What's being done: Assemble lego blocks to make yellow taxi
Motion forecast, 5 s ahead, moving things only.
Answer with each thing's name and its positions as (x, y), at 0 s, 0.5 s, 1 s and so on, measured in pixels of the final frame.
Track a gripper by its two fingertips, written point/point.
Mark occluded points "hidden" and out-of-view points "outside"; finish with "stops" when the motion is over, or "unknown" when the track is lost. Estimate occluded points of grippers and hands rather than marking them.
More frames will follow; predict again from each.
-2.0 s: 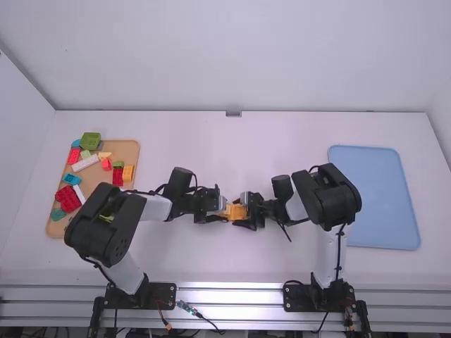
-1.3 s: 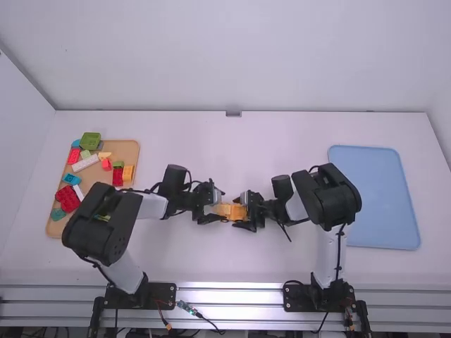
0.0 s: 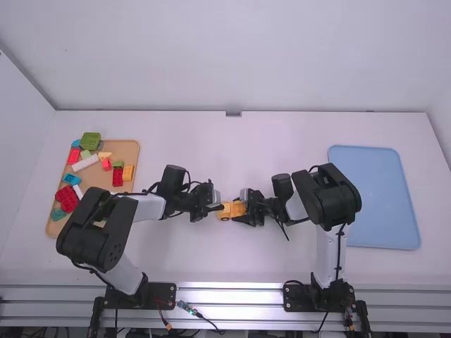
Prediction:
robot's left gripper: (223, 207)/(223, 207) (224, 206)/(224, 206) (227, 209)/(227, 209) (230, 209)/(230, 209) (231, 207)/(231, 207) (228, 200)/(228, 201) (215, 171)/(227, 196) (187, 165)/(207, 179) (164, 169)/(188, 176) (145, 170)/(172, 167) (115, 143)/(141, 131)
robot's right gripper: (233, 217)/(234, 201) (233, 217)/(234, 202) (233, 217)/(234, 201) (233, 216)/(235, 201) (235, 215)/(237, 199) (233, 217)/(235, 200) (233, 222)/(235, 196) (244, 220)/(252, 196) (254, 221)/(266, 198) (251, 183)/(272, 164) (252, 181)/(273, 161)

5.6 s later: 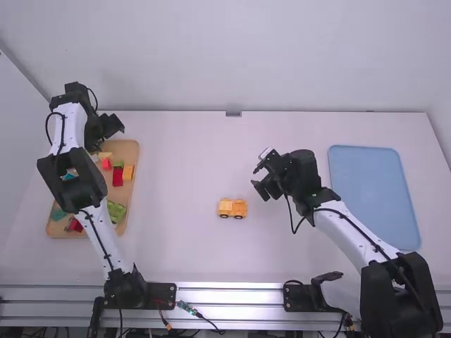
small yellow lego block: (105, 156) (105, 156) (105, 156) (105, 155) (106, 155) hidden hidden hidden hidden hidden (215, 174)
robot's left gripper: (100, 147)/(122, 131) (101, 156)/(120, 140) (100, 161)/(116, 143) (103, 161)/(115, 145) (103, 163)/(113, 145) (104, 163)/(111, 150) (107, 160)/(109, 155) (109, 159)/(111, 155) (107, 149)/(110, 146) (118, 130)/(121, 127) (185, 155)/(189, 157)
robot's right gripper: (252, 181)/(273, 160) (252, 181)/(273, 160) (252, 181)/(273, 160) (253, 181)/(273, 160) (253, 181)/(273, 160) (253, 181)/(273, 160) (253, 181)/(273, 160) (252, 180)/(273, 159) (241, 176)/(262, 155) (241, 172)/(263, 154) (245, 166)/(267, 159)

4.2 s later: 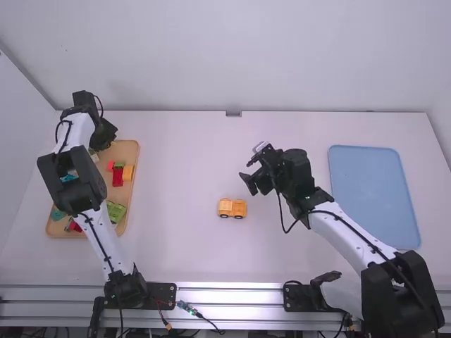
small yellow lego block: hidden hidden (215, 174) hidden hidden hidden hidden hidden hidden hidden (250, 180)
robot's left gripper: (107, 144)/(110, 141) (133, 136)/(138, 134) (211, 173)/(214, 177) (226, 176)/(228, 181) (236, 180)/(238, 185) (237, 179)/(239, 184) (235, 179)/(237, 184) (236, 177)/(237, 182) (236, 177)/(237, 182) (231, 166)/(243, 195) (215, 156)/(228, 185)
robot's right gripper: (241, 173)/(263, 154) (236, 172)/(258, 155) (249, 172)/(269, 168) (243, 182)/(258, 173) (248, 181)/(254, 172) (238, 181)/(243, 175) (236, 181)/(240, 177) (235, 182)/(239, 178) (234, 181)/(237, 179) (235, 180)/(238, 178) (248, 177)/(251, 173)

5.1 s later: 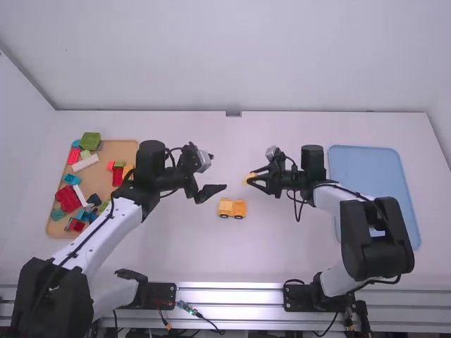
small yellow lego block: (250, 180) (249, 183) (248, 187) (246, 191) (243, 194) (242, 197) (242, 196) (245, 196) (252, 198) (259, 199) (261, 201)
robot's left gripper: (214, 157)/(225, 185) (225, 167)/(230, 191) (237, 175)/(236, 204) (238, 177)/(237, 206) (238, 183)/(238, 206) (238, 187)/(238, 205) (241, 189)/(240, 204) (242, 194)/(241, 202) (242, 191)/(242, 199) (251, 192)/(252, 200) (257, 200)/(259, 207)
robot's right gripper: (248, 179)/(250, 174) (247, 187)/(248, 180) (246, 190)/(247, 182) (246, 197)/(246, 189) (242, 201)/(242, 192) (241, 201)/(241, 193) (241, 201)/(241, 192) (242, 201)/(242, 192) (245, 205)/(247, 176) (268, 187)/(289, 170) (300, 182)/(332, 180)

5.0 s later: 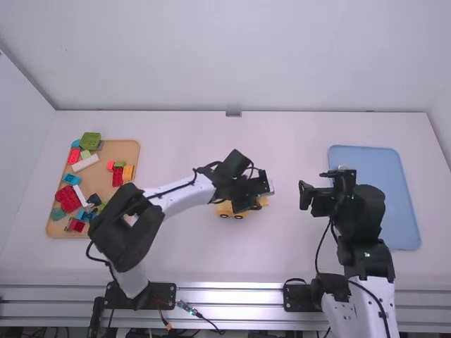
small yellow lego block: (261, 201) (271, 212) (270, 211) (270, 210) (270, 209) hidden hidden (269, 208) hidden hidden hidden
robot's left gripper: (257, 200)/(259, 207) (270, 209)/(270, 216) (269, 209)/(269, 216) (264, 196)/(267, 223) (237, 166)/(243, 196) (205, 165)/(215, 193) (205, 171)/(215, 198) stops
robot's right gripper: (300, 182)/(332, 180) (306, 183)/(338, 184) (305, 182)/(337, 183) (299, 184)/(330, 179) (275, 198)/(298, 179) (270, 222)/(277, 197) (269, 222)/(273, 197) (266, 220)/(269, 193) (267, 222)/(272, 196) stops

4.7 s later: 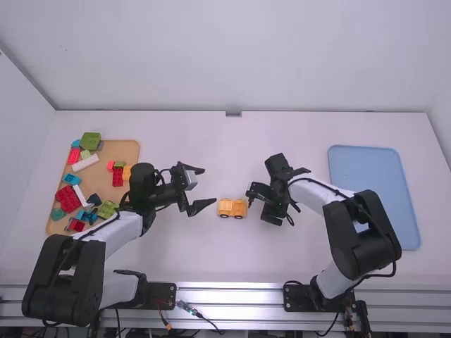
robot's right gripper: (267, 220)/(273, 195) (266, 220)/(273, 196) (269, 216)/(273, 201) (270, 210)/(271, 206) (266, 204)/(270, 200) (270, 199)/(276, 201) (274, 207)/(276, 213) (272, 205)/(273, 211) (272, 200)/(272, 206) (271, 202)/(271, 209) (268, 191)/(271, 217)

